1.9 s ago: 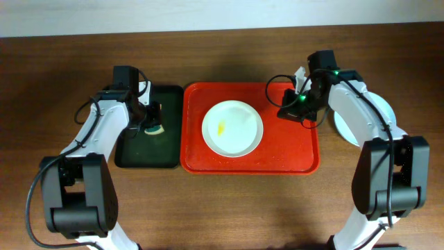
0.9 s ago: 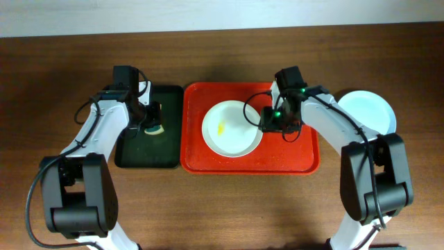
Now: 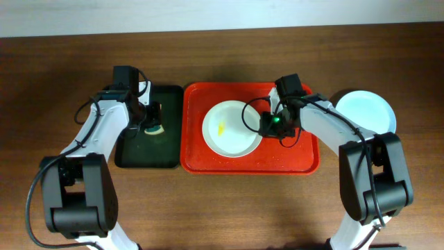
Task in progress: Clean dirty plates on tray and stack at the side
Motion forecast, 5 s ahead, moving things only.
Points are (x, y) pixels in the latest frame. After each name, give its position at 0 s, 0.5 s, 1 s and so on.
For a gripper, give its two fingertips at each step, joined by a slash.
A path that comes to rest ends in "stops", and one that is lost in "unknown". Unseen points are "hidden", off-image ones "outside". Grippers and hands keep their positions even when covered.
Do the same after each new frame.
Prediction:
white plate: (232, 128) (232, 133) (232, 136) (232, 137) (231, 137) (230, 135) (226, 134) (219, 135) stops
green and yellow sponge: (154, 119) (154, 119) (158, 121) (159, 126) (158, 121) (181, 122) (205, 128) (205, 129) (204, 131) (211, 129) (206, 124)
robot's left gripper: (154, 119)/(154, 119) (154, 119)/(154, 119) (159, 119)/(159, 119) (160, 123)/(160, 123) (157, 114)/(157, 114) (196, 119)/(196, 119) (208, 126)/(208, 126) (205, 124)/(205, 124) (206, 131)/(206, 131) (224, 137)/(224, 137) (204, 114)/(204, 114)
robot's right gripper: (260, 133)/(263, 133) (261, 134)/(261, 134) (262, 139)/(262, 139) (262, 139)/(262, 139) (259, 139)/(259, 139) (259, 140)/(259, 140) (255, 139)/(255, 139) (248, 140)/(248, 140) stops

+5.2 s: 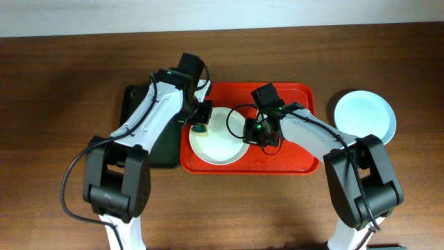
green and yellow sponge: (201, 121) (203, 129) (212, 132) (223, 134) (212, 130) (212, 130) (221, 135) (207, 129) (166, 118) (146, 128) (144, 131)
robot's left gripper: (203, 120)/(203, 120) (206, 128)/(206, 128) (209, 130)/(209, 130) (233, 138)/(233, 138) (209, 124)/(209, 124) (206, 131)/(206, 131) (234, 139)/(234, 139) (206, 121)/(206, 121) (164, 116)/(164, 116) (145, 130)/(145, 130) (131, 118)/(148, 115)
robot's right gripper: (249, 141)/(249, 141) (249, 141)/(249, 141) (249, 141)/(249, 141) (250, 140)/(250, 141) (250, 140)/(250, 140) (250, 140)/(250, 140) (250, 140)/(250, 140) (249, 140)/(251, 141) (242, 139)/(256, 142) (242, 138)/(259, 142) (240, 135)/(265, 141)

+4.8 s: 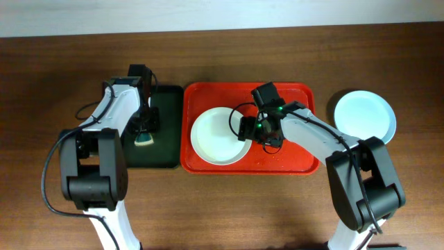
white plate: (221, 135) (221, 135) (223, 135) (224, 131) (222, 124) (206, 114) (176, 111) (165, 110) (167, 95) (169, 83) (159, 82)
robot's left gripper: (138, 132)/(153, 131) (86, 106)/(120, 91) stops
robot's right gripper: (240, 136)/(264, 141) (244, 136)/(263, 140) (254, 138)/(254, 138) (254, 134)/(254, 134) (249, 125)/(249, 125) (237, 116)/(237, 116) (208, 113)/(208, 113) (198, 114)/(198, 114) (200, 96)/(200, 96) (203, 82)/(203, 82) (192, 82)/(192, 82)

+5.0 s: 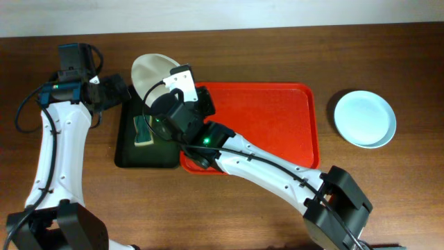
white plate: (159, 82) (155, 78) (147, 77) (145, 75) (147, 72) (148, 74) (158, 84) (185, 101) (215, 118) (237, 120) (256, 118)
robot's right gripper: (192, 82)/(192, 82) (184, 75)/(184, 75) (171, 70)/(171, 70) (164, 66)/(165, 66) (166, 66)/(166, 66) (166, 66)/(166, 66) (187, 74)/(188, 74) (212, 96)/(212, 96) (247, 112)/(247, 112) (274, 123)/(274, 123) (278, 130)/(278, 130)

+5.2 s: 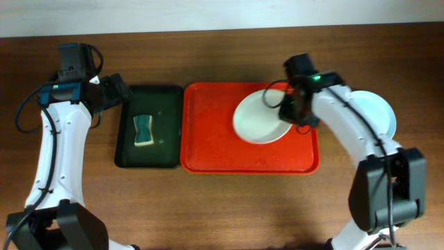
white plate: (263, 117) (326, 90) (367, 124) (369, 128) (367, 126) (365, 122) (365, 121) (365, 120) stops
robot's right gripper: (294, 121)/(294, 121) (349, 112)/(349, 112) (392, 144)/(392, 144) (391, 151)/(391, 151) (382, 144)/(391, 157) (381, 143)/(386, 149) (377, 153)/(377, 153) (371, 153)/(371, 153) (370, 130)/(371, 132) (310, 110)/(334, 121) (324, 101)/(359, 109)

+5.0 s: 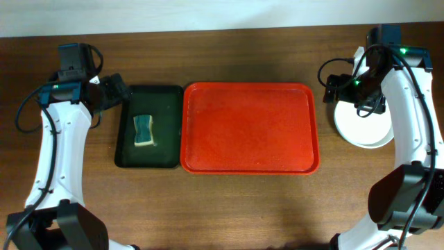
robot's right gripper: (324, 101)/(359, 109) (325, 101)/(359, 109) (336, 92)/(376, 99) (359, 105)/(408, 111) (388, 181)/outside (354, 196)/(404, 198) (333, 188)/(375, 189) (320, 165)/(359, 161) (322, 147)/(363, 141) (330, 143)/(373, 135) (319, 143)/(359, 137)

